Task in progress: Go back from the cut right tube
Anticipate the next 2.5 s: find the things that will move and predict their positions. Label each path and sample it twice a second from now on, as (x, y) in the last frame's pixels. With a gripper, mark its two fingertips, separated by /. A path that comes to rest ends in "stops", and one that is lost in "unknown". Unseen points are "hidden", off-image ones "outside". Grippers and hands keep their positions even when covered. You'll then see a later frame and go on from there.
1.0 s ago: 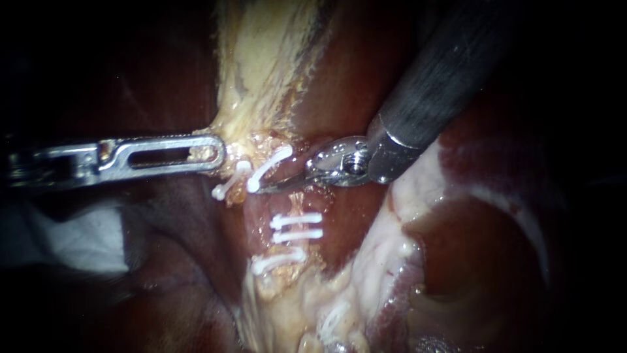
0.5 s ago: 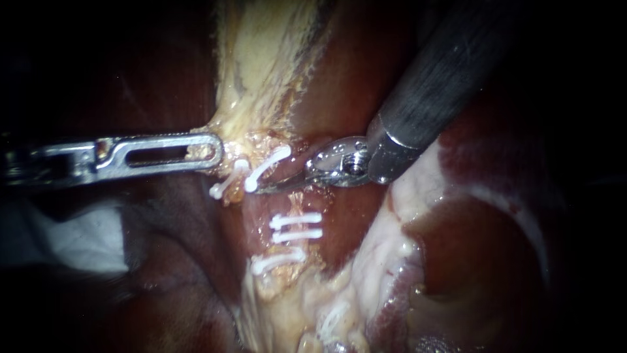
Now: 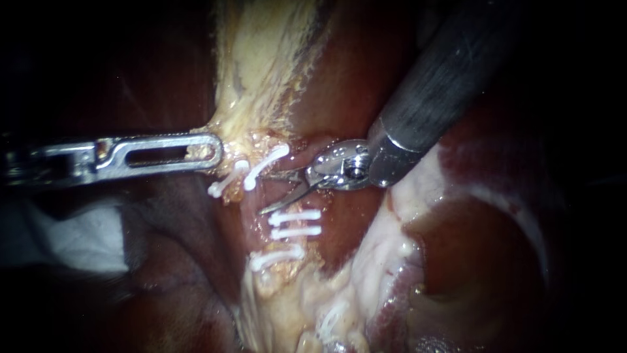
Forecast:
yellowish gallbladder: (265, 82) (265, 82) (265, 82) (266, 82) (275, 80) (284, 78)
white surgical clip: (265, 165) (266, 166) (265, 164) (268, 163) (285, 160) (304, 160)
white surgical clip: (228, 178) (228, 178) (228, 176) (231, 174) (248, 170) (266, 169)
left gripper: (223, 150)/(220, 155) (223, 149)/(220, 154) (221, 147)/(219, 152) (225, 144)/(222, 149) (245, 138)/(242, 143) (268, 135)/(265, 140)
right gripper: (262, 176)/(260, 213) (263, 183)/(269, 225) (303, 190)/(313, 238) (361, 186)/(372, 237) (383, 175)/(394, 229) (383, 176)/(394, 230)

